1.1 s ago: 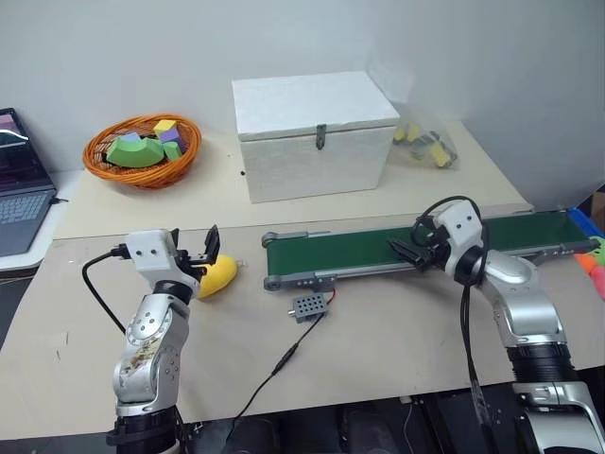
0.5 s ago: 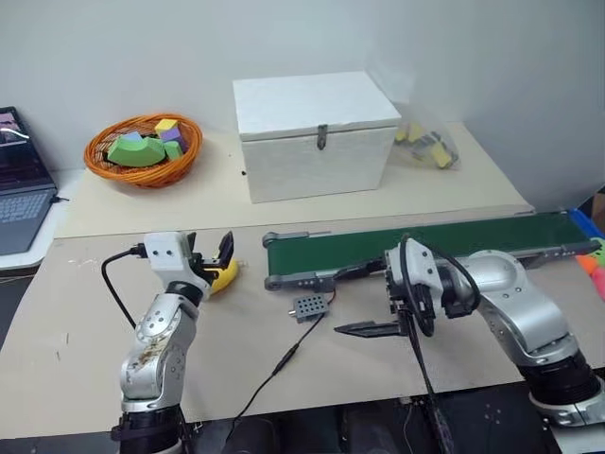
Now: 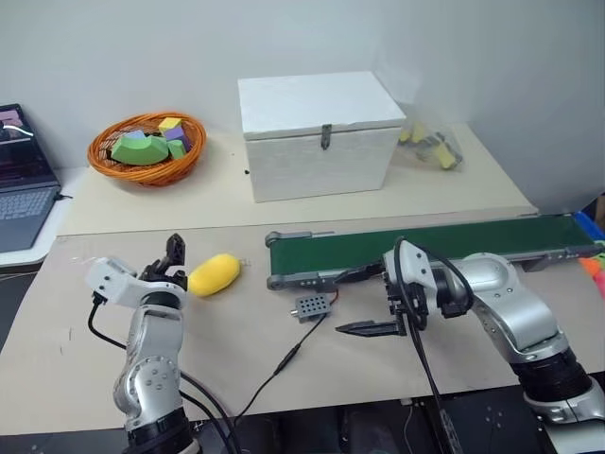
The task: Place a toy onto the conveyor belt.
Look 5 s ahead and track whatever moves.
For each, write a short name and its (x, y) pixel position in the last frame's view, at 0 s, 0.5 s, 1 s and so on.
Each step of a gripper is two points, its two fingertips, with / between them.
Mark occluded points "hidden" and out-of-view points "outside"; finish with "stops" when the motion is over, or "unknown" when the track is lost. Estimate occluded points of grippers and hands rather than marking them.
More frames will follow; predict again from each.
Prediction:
yellow plush toy: (213, 275) (218, 273) (224, 269) (229, 266) (224, 259) (253, 247) (308, 245) (313, 248) (320, 248) (364, 243) (410, 237)
left gripper: (176, 235)/(174, 245) (190, 241)/(189, 254) (214, 250)/(211, 264) (233, 258)/(229, 271) (226, 257)/(226, 265) (251, 249)/(251, 255) (301, 244)/(297, 250) (303, 245)/(298, 252) (292, 242)/(288, 261) (278, 246)/(285, 273) (288, 265)/(296, 288)
right gripper: (335, 329)/(334, 280) (335, 327)/(334, 279) (336, 325)/(335, 277) (337, 322)/(336, 275) (337, 319)/(337, 274) (335, 317)/(336, 272) (331, 314)/(332, 269) (330, 313)/(333, 268) (329, 310)/(334, 266) (332, 307)/(337, 264) (340, 305)/(346, 263)

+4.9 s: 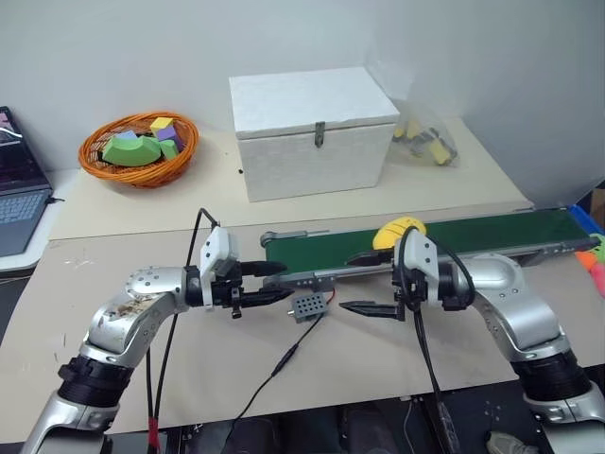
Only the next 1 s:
yellow plush toy: (400, 238) (451, 233) (497, 228)
left gripper: (287, 267)/(295, 290) (291, 257)/(300, 279) (287, 255)/(297, 277)
right gripper: (338, 305)/(345, 262) (344, 307)/(350, 266) (350, 309)/(355, 268)

